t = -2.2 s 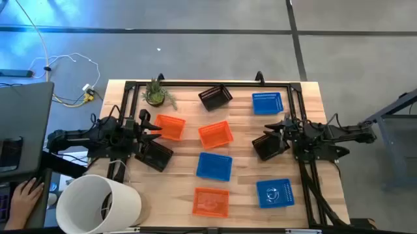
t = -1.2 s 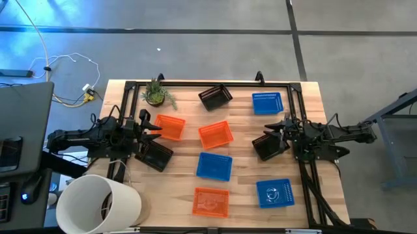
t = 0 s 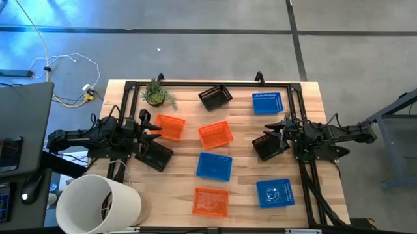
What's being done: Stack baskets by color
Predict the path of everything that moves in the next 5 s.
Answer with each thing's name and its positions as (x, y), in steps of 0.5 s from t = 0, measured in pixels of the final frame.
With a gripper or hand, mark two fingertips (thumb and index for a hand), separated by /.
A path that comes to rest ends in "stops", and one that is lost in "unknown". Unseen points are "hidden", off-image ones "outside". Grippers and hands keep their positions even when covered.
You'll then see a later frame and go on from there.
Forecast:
robot's right gripper: (263, 131)/(264, 126) (263, 131)/(264, 126) (263, 131)/(264, 126) (263, 131)/(264, 126) (263, 131)/(264, 126) (263, 131)/(264, 126) (263, 131)/(264, 126) (263, 131)/(264, 126) (263, 131)/(264, 126) (266, 125)/(266, 121) (275, 111)/(276, 107)

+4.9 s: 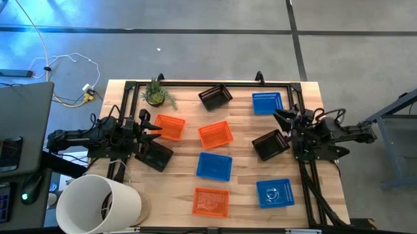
orange plastic basket: (216, 135) (216, 135) (216, 135) (216, 135) (216, 135) (216, 135) (216, 135) (214, 133) (213, 130) (212, 125) (213, 128)
robot's right gripper: (274, 113)/(274, 109) (279, 105)/(280, 100) (268, 99)/(272, 95) (249, 97)/(252, 93) (229, 105)/(232, 98) (222, 121)/(222, 113) (219, 126)/(219, 119) (220, 127)/(220, 121) (221, 122)/(221, 122) (222, 118)/(222, 118) (225, 118)/(225, 118)

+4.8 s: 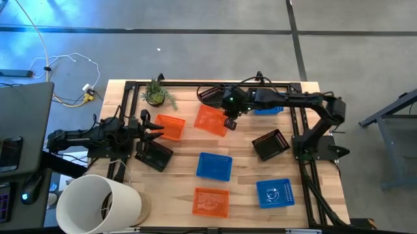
orange plastic basket: (212, 120) (214, 140) (213, 161) (211, 182) (211, 193) (211, 200) stops
robot's right gripper: (224, 115)/(224, 115) (226, 131)/(226, 131) (228, 158)/(228, 158) (224, 175)/(224, 175) (221, 184)/(221, 184) (222, 188)/(222, 188) (223, 188)/(223, 188) (223, 187)/(223, 187) (223, 189)/(223, 184) (219, 176)/(219, 172) (218, 152)/(218, 147)

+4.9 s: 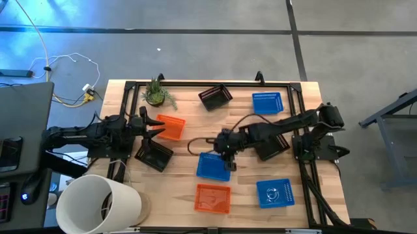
black plastic basket: (154, 155) (154, 155) (154, 155) (154, 155) (154, 155) (154, 156) (158, 158) (161, 160) (170, 155) (181, 137) (188, 123)
robot's left gripper: (166, 124)/(166, 129) (170, 126)/(171, 131) (175, 125)/(175, 133) (176, 138)/(175, 146) (173, 147)/(170, 154) (170, 147)/(168, 154) (169, 150)/(169, 152) (170, 150)/(170, 150) (181, 144)/(181, 144) (189, 123)/(189, 123) (194, 103)/(194, 103)
robot's right gripper: (218, 157)/(218, 152) (218, 135)/(218, 131) (219, 124)/(220, 120) (219, 124)/(220, 120) (219, 124)/(220, 120) (219, 125)/(220, 121) (222, 127)/(223, 123) (222, 132)/(222, 128) (222, 130)/(223, 126) (225, 119)/(226, 115) (227, 107)/(229, 104)

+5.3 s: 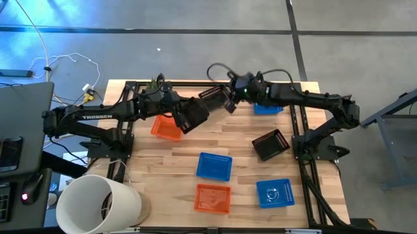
black plastic basket: (191, 115) (194, 102) (191, 84) (204, 84) (206, 86) (205, 88) (205, 91) (204, 93) stops
hand on the left: outside outside outside outside (175, 224)/(166, 218) (176, 224)/(167, 217) (177, 223)/(167, 216) (178, 222)/(168, 215) (180, 222)/(170, 215) (182, 221)/(172, 215) (184, 220)/(174, 214)
robot's left gripper: (193, 99)/(193, 99) (194, 85)/(194, 85) (188, 67)/(188, 67) (204, 67)/(204, 67) (206, 71)/(206, 71) (208, 74)/(208, 74) (209, 75)/(209, 75) (207, 79)/(207, 79) (209, 81)/(209, 81) (212, 76)/(212, 76) (212, 80)/(212, 80)
robot's right gripper: (226, 91)/(229, 87) (230, 69)/(234, 67) (231, 66)/(235, 64) (232, 77)/(235, 75) (230, 89)/(233, 87) (233, 93)/(236, 91) (229, 98)/(232, 96) (226, 104)/(228, 102) (234, 98)/(237, 96) stops

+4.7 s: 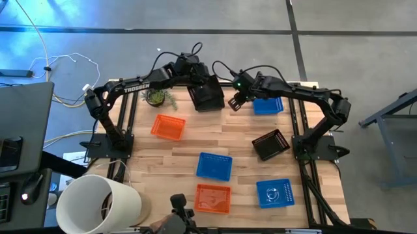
black plastic basket: (205, 92) (205, 95) (206, 99) (206, 102) stops
robot's left gripper: (211, 78)/(211, 78) (213, 83)/(213, 83) (214, 88)/(214, 88) (213, 90)/(213, 90) (212, 87)/(213, 91) (210, 93)/(210, 98) (211, 114)/(210, 118) (207, 127)/(207, 130) (202, 124)/(202, 127) (198, 120)/(198, 123) (198, 119)/(198, 123)
robot's right gripper: (237, 97)/(240, 95) (235, 100)/(238, 97) (233, 103)/(236, 100) (233, 103)/(236, 100) (235, 105)/(238, 102) (234, 122)/(236, 118) (232, 145)/(233, 141) (231, 157)/(232, 151) (226, 162)/(227, 155) (224, 160)/(226, 153) (224, 159)/(225, 153)

